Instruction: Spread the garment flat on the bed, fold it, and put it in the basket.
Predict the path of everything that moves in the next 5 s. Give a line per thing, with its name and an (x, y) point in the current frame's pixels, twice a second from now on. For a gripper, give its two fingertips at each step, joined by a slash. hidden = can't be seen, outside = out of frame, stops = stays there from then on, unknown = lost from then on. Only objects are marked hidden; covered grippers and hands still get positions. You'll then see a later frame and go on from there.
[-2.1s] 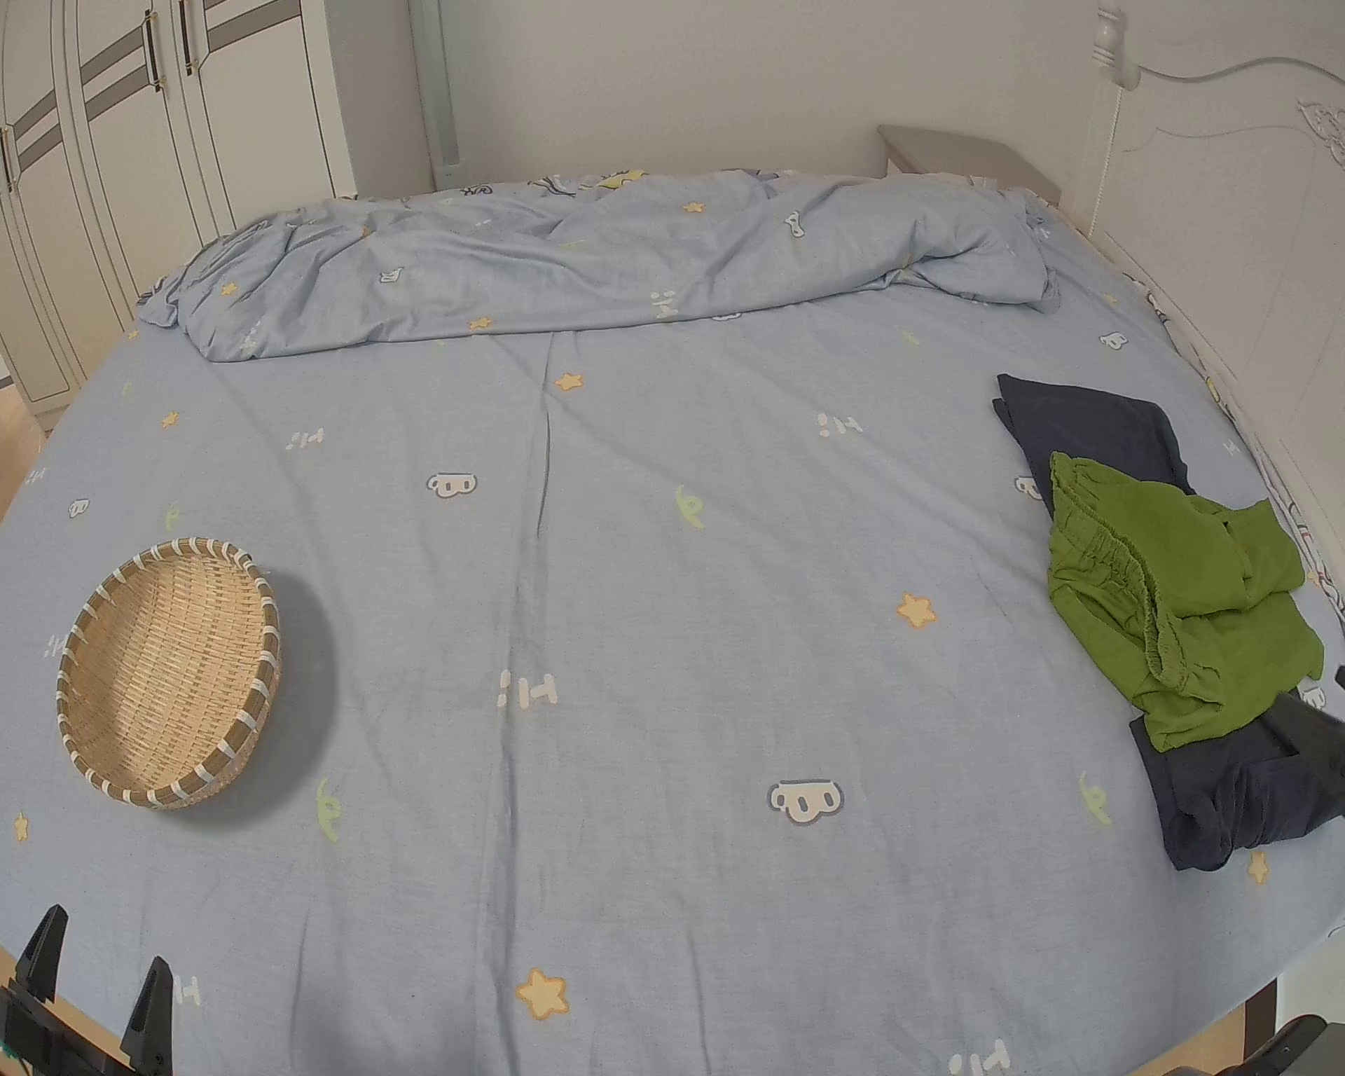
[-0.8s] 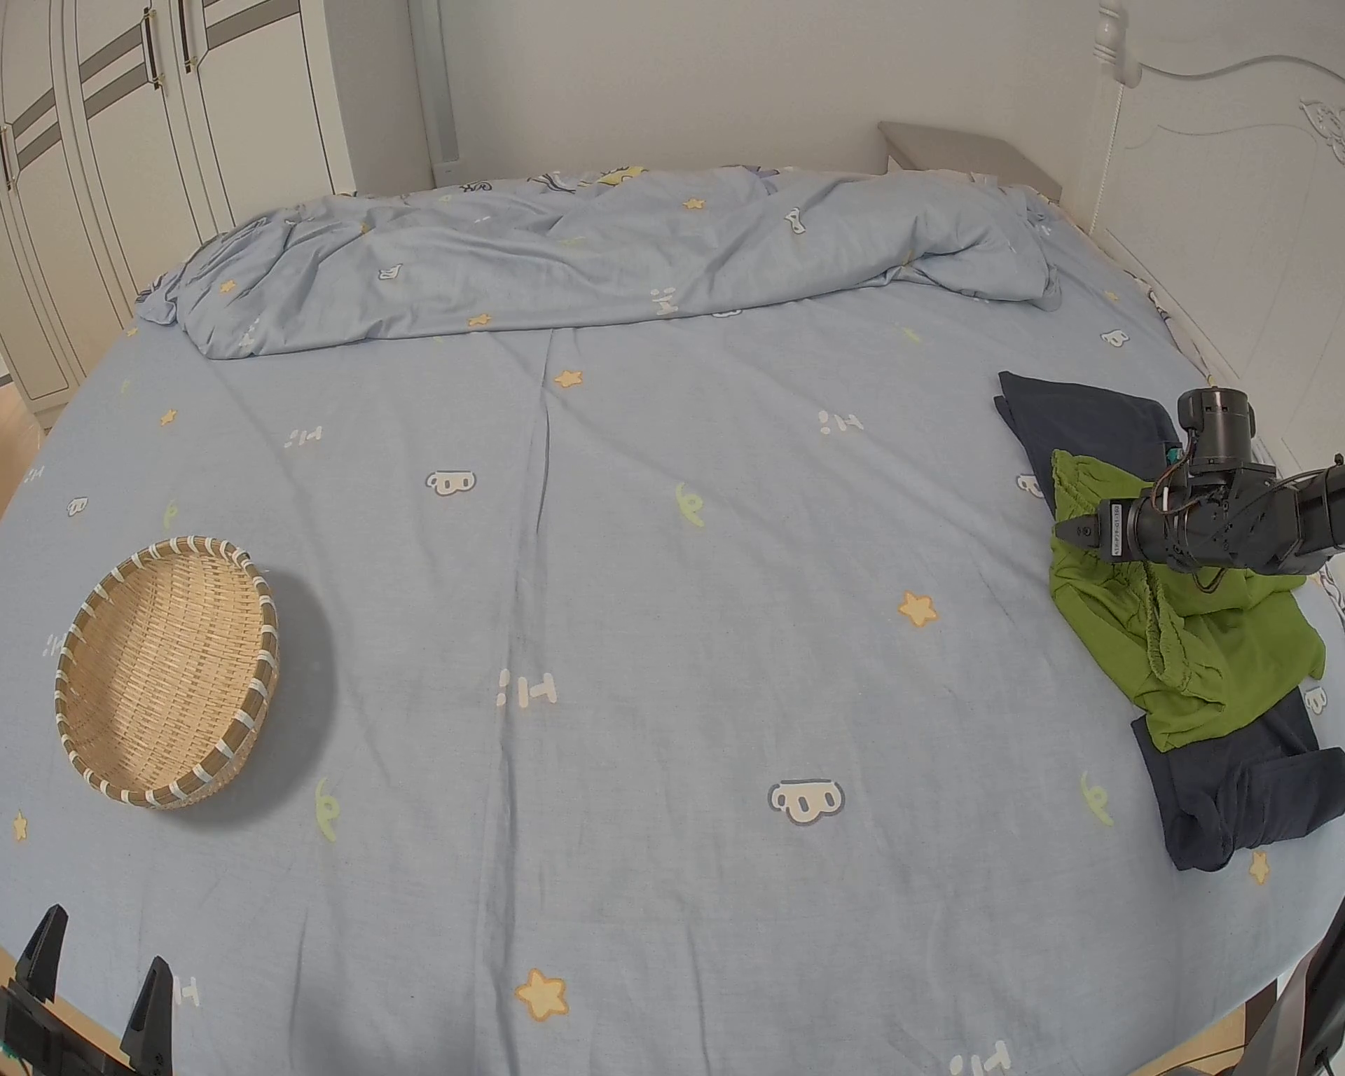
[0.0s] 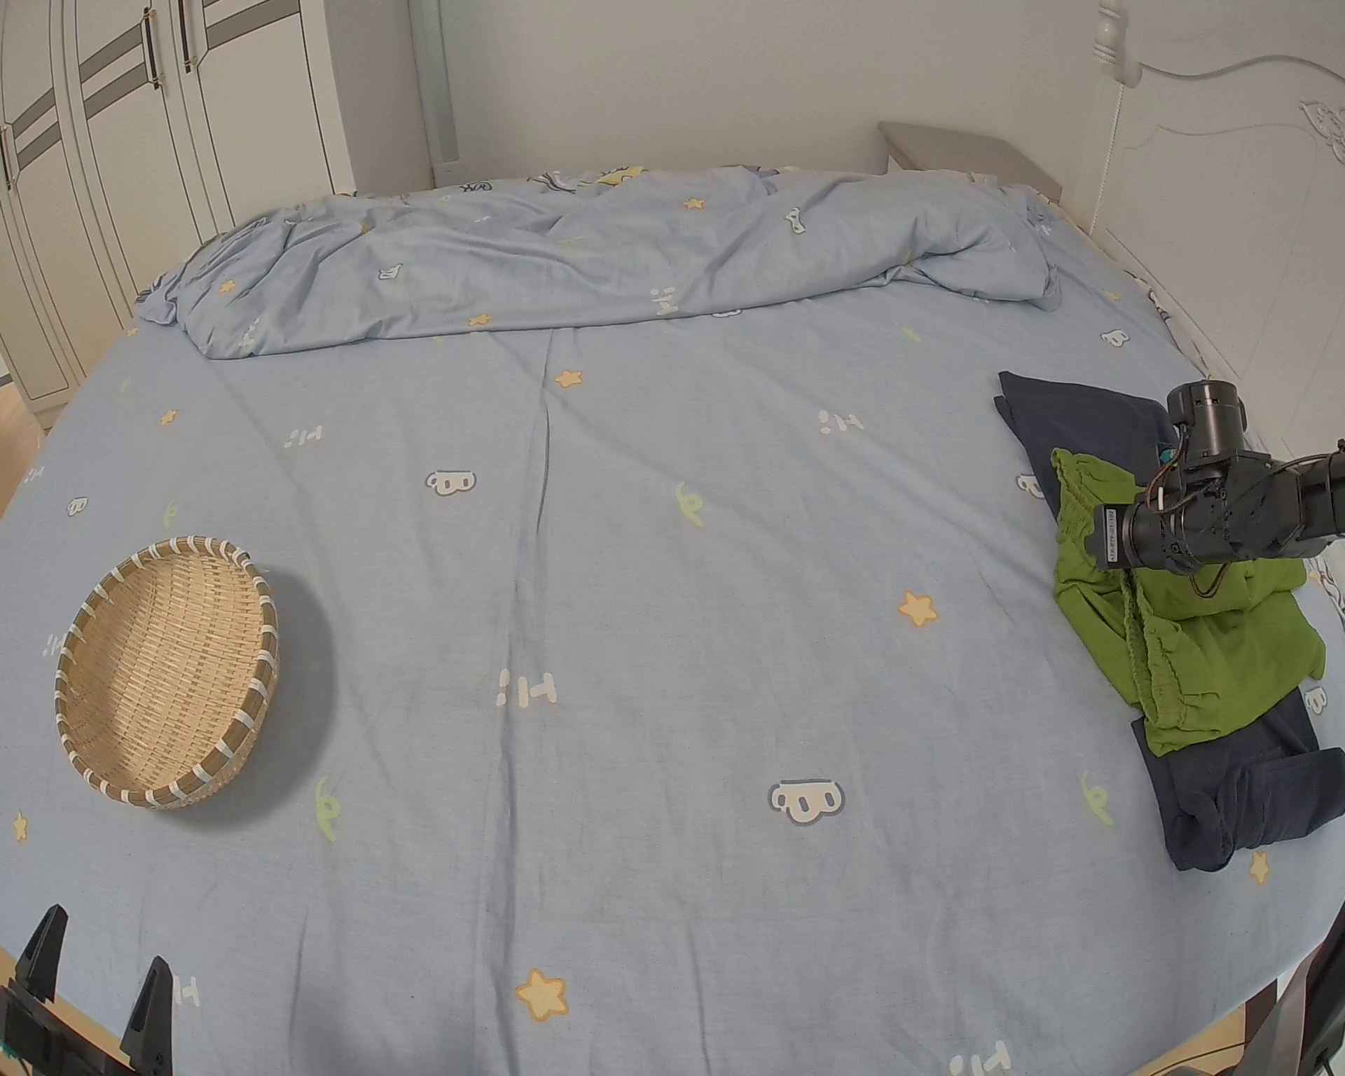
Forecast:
green shorts: (1179, 599) (1152, 628) (1011, 676) (870, 724) (780, 759) (744, 778) stops
robot's left gripper: (61, 902)/(156, 953) (61, 902)/(156, 953) (61, 902)/(156, 953) (61, 902)/(157, 953) (61, 903)/(157, 954) (62, 902)/(160, 956) (6, 843)/(53, 919) (198, 795)/(244, 809) (399, 860)/(469, 894) (428, 844)/(499, 866) (476, 867)/(547, 893)
robot's right gripper: (1092, 544)/(1099, 544) (1007, 550)/(1016, 550) (792, 530)/(805, 529) (543, 532)/(562, 532) (511, 563)/(531, 562) (484, 610)/(634, 603) (627, 600)/(757, 605) (794, 620)/(901, 633) (913, 635)/(1002, 663) (944, 635)/(1028, 666) (941, 624)/(1024, 652)

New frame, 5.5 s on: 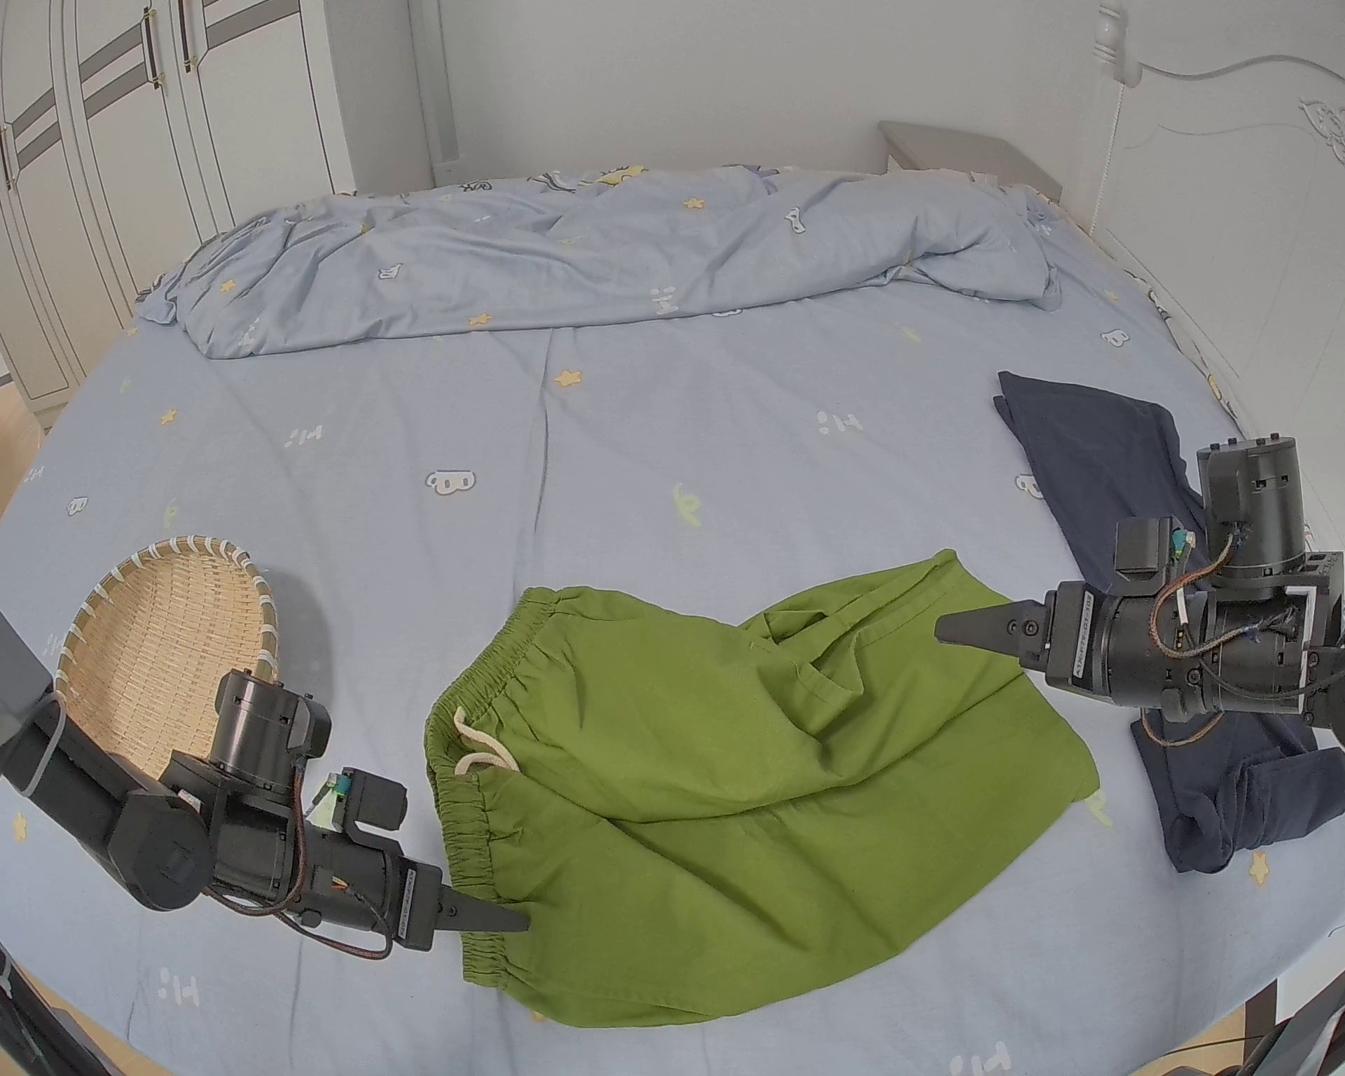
green shorts: (746, 780) (718, 784) (691, 789) (684, 789) (682, 789) (681, 788) (684, 803) (692, 840) (698, 889) stops
robot's left gripper: (497, 899)/(527, 911) (455, 922)/(463, 925) (377, 912)/(384, 914) (367, 904)/(374, 906) (367, 903)/(374, 904) (366, 901)/(373, 903) (365, 902)/(372, 903) (356, 938)/(363, 940) (357, 992)/(365, 995) (349, 992)/(389, 1009) (297, 884)/(364, 899)
robot's right gripper: (943, 629)/(1025, 656) (972, 665)/(1054, 693) (1032, 703)/(1095, 730) (1025, 777)/(1074, 799) (990, 818)/(1041, 833) (1016, 816)/(1037, 824) (1041, 808)/(1044, 809) (1093, 874)/(1097, 874) (1092, 961)/(1096, 960) (1061, 982)/(1119, 968) (1072, 853)/(1128, 847)

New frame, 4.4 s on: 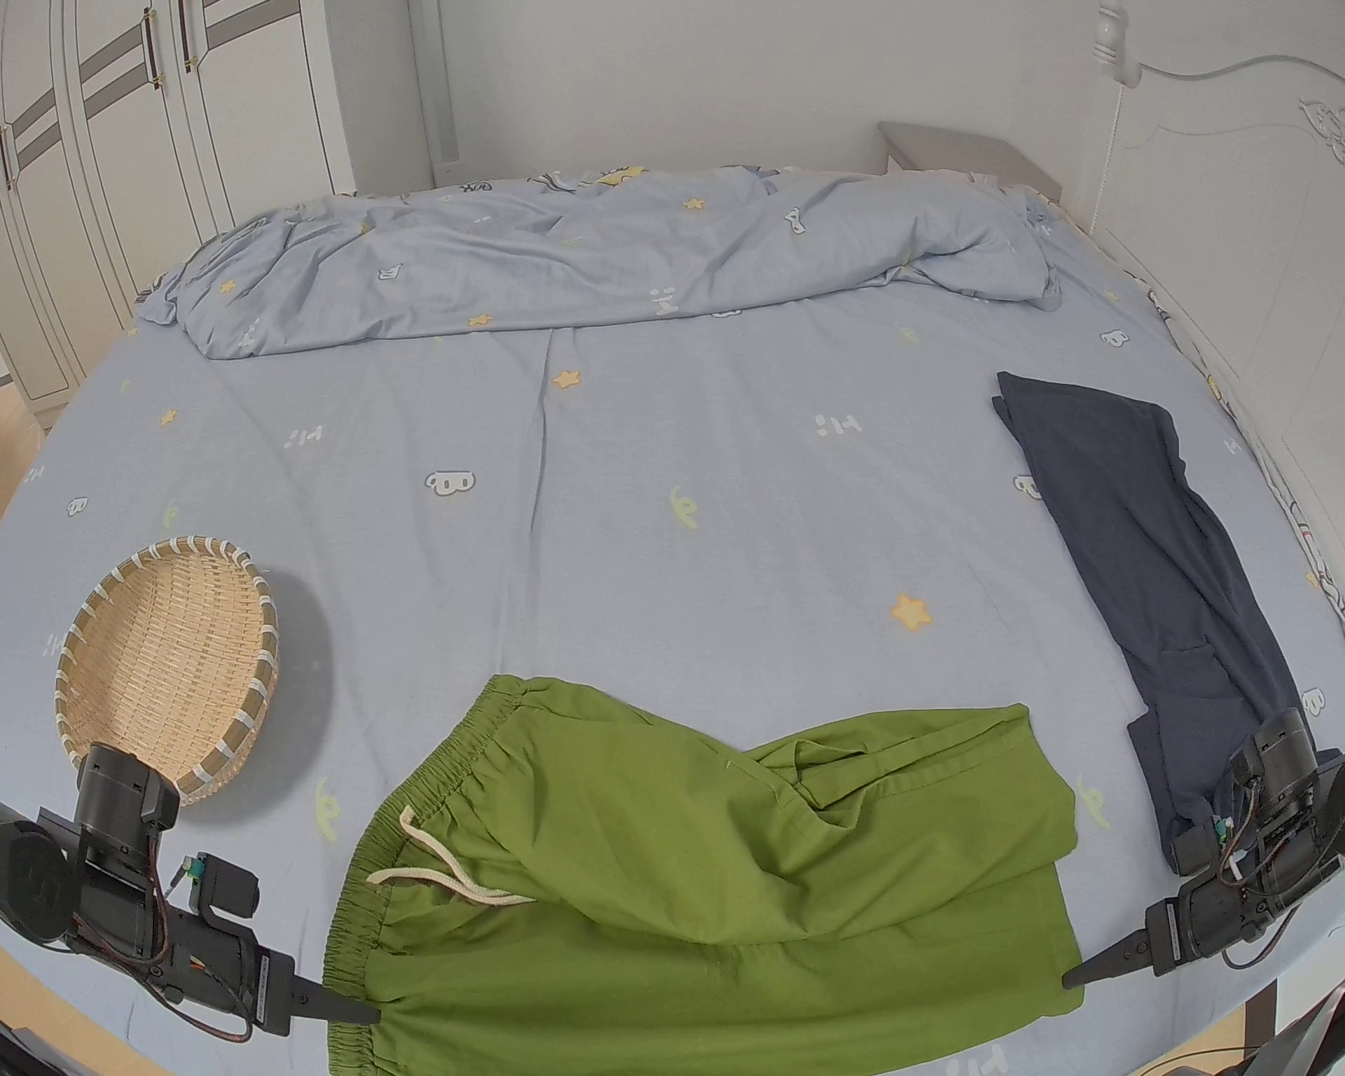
robot's left gripper: (359, 998)/(377, 1005) (308, 937)/(375, 956) (303, 681)/(367, 676) (416, 675)/(486, 671) (466, 708)/(537, 707) (501, 714)/(507, 714) (421, 660)/(428, 660) (443, 751)/(451, 753) stops
robot's right gripper: (1068, 981)/(1113, 970) (1067, 918)/(1125, 910) (1075, 667)/(1131, 677) (1057, 668)/(1113, 676) (1049, 682)/(1107, 689) (1048, 683)/(1106, 690) (1060, 670)/(1117, 680) (1047, 685)/(1104, 691) (1002, 753)/(1066, 748) (986, 765)/(1051, 758) (1014, 771)/(1018, 770)

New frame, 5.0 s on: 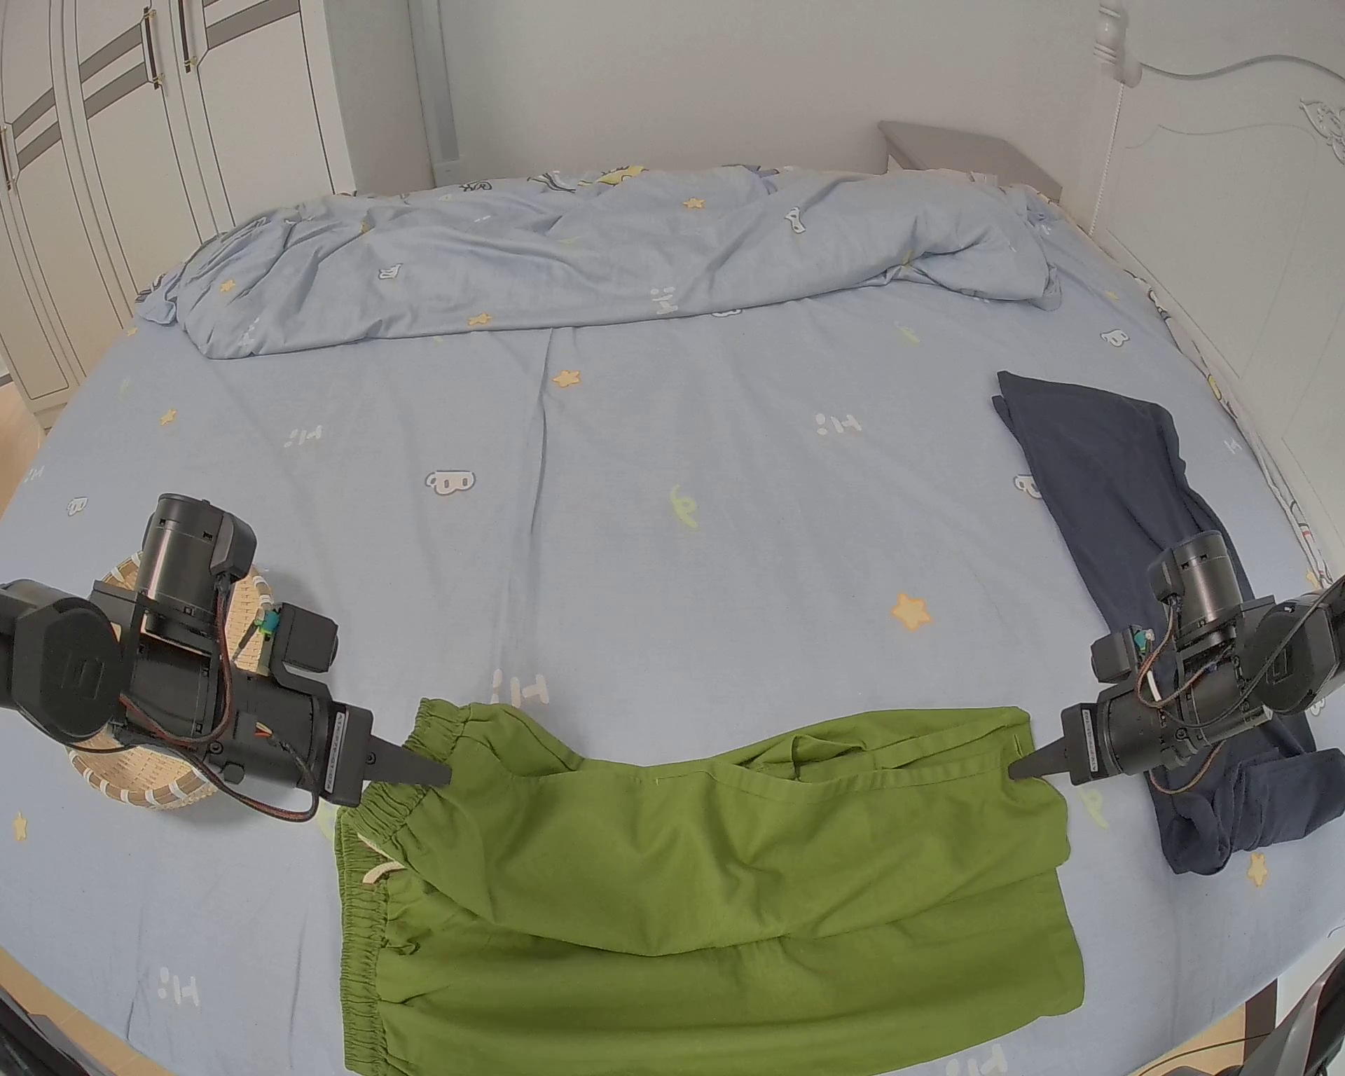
green shorts: (702, 899) (700, 897) (706, 862) (709, 841) (705, 818) (702, 794) stops
robot's left gripper: (440, 759)/(448, 762) (427, 745)/(435, 747) (380, 690)/(388, 690) (376, 680)/(383, 681) (343, 647)/(350, 647) (343, 617)/(349, 616) (359, 596)/(365, 596) (361, 607)/(367, 606) (354, 609)/(377, 606) (337, 600)/(402, 594) (315, 721)/(382, 722)
robot's right gripper: (1014, 771)/(1018, 770) (1029, 749)/(1033, 749) (1088, 649)/(1091, 649) (1145, 633)/(1147, 632) (1115, 598)/(1118, 599) (1037, 477)/(1041, 478) (967, 444)/(972, 444) (937, 450)/(942, 451) (922, 457)/(946, 458) (899, 456)/(974, 464) (966, 537)/(1042, 560)

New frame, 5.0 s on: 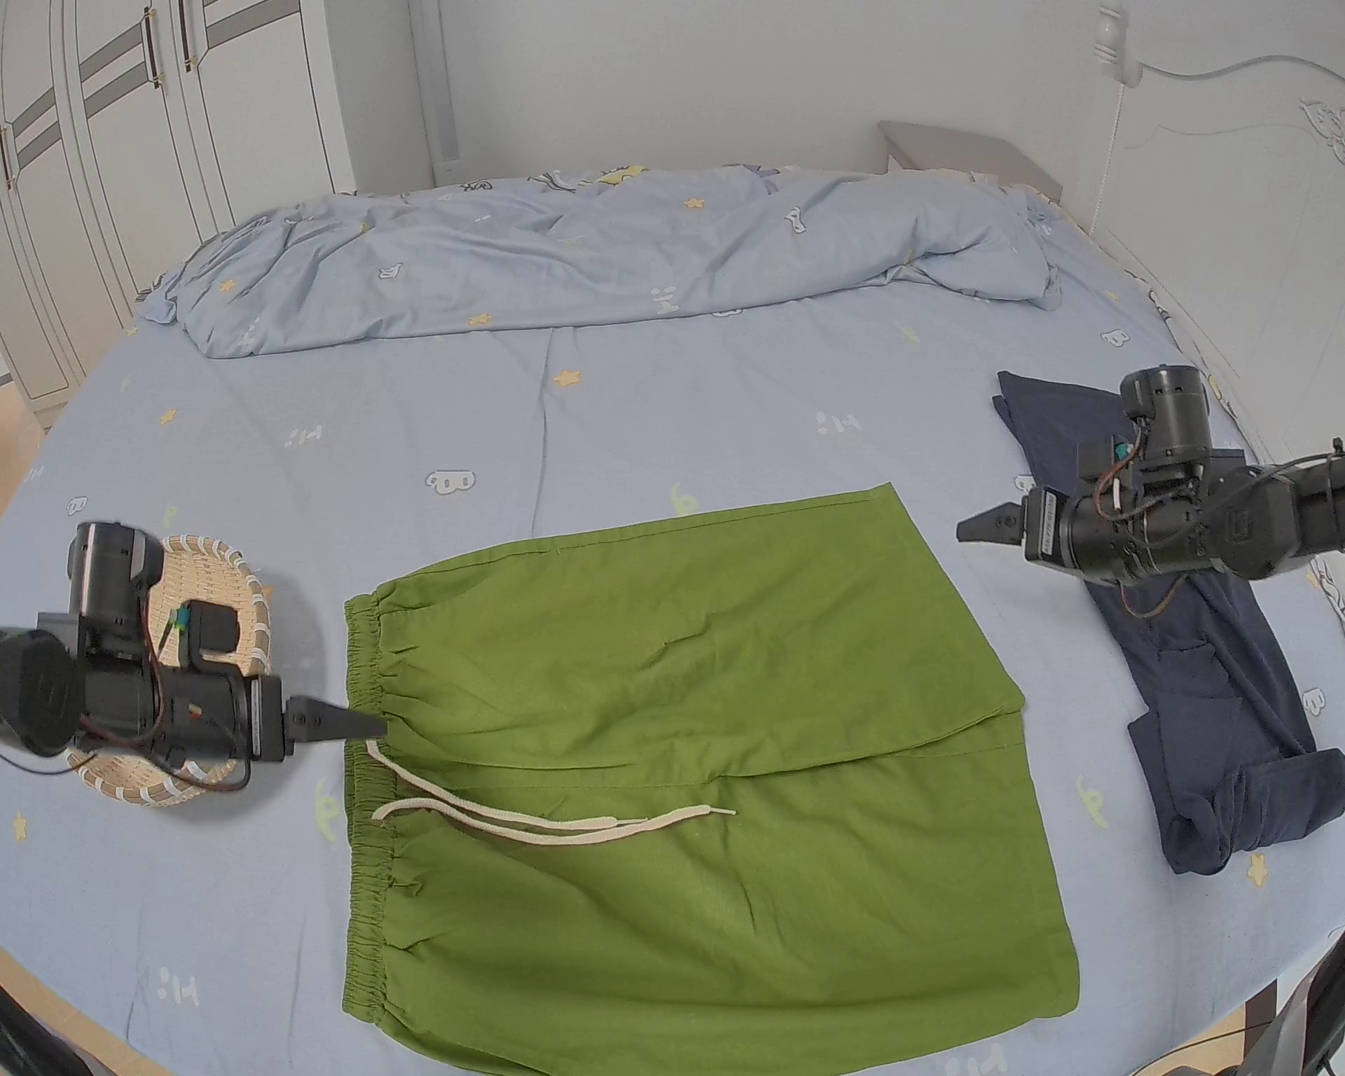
robot's left gripper: (315, 721)/(382, 722) (306, 921)/(375, 936) (343, 964)/(409, 974) (372, 990)/(436, 1002) (381, 1002)/(388, 1003) (356, 998)/(362, 1000) (336, 973)/(343, 974) stops
robot's right gripper: (966, 537)/(1042, 560) (1019, 640)/(1091, 665) (1027, 657)/(1098, 678) (1032, 656)/(1103, 677) (1032, 657)/(1103, 678) (1031, 861)/(1102, 862) (1026, 986)/(1091, 977) (1004, 988)/(1068, 982) (971, 1004)/(1036, 996) (962, 1013)/(1023, 1006) (1019, 1003)/(1023, 1003)

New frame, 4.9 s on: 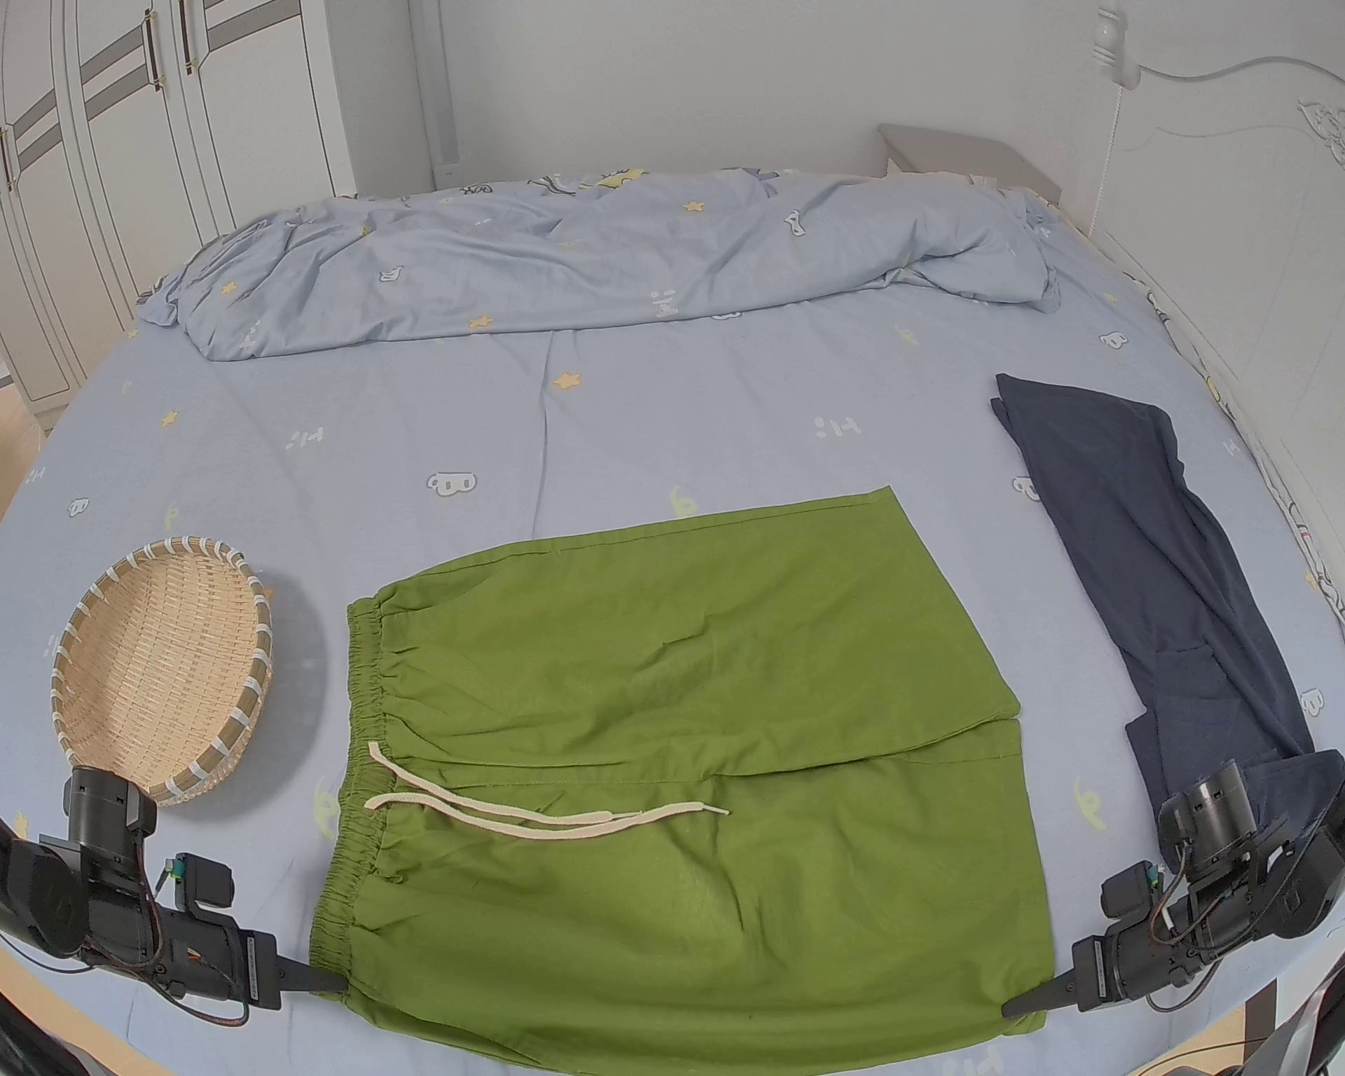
green shorts: (689, 788) (689, 781) (686, 760) (679, 671) (672, 650) (670, 661) (668, 667) (669, 659) (674, 637) (672, 626) (670, 626)
robot's left gripper: (336, 971)/(342, 972) (336, 970)/(342, 971) (308, 891)/(314, 890) (270, 653)/(276, 648) (325, 596)/(331, 591) (331, 608)/(337, 603) (335, 613)/(341, 608) (317, 610)/(323, 604) (299, 610)/(305, 605) (310, 605)/(316, 600) (319, 605)/(325, 600)
robot's right gripper: (1007, 1010)/(1013, 1009) (1040, 1006)/(1044, 1005) (1049, 909)/(1053, 908) (1051, 620)/(1056, 621) (972, 541)/(978, 543) (969, 632)/(975, 632) (999, 769)/(1005, 767) (1010, 621)/(1016, 622) (979, 480)/(985, 482) (935, 436)/(941, 439) (919, 463)/(925, 465)

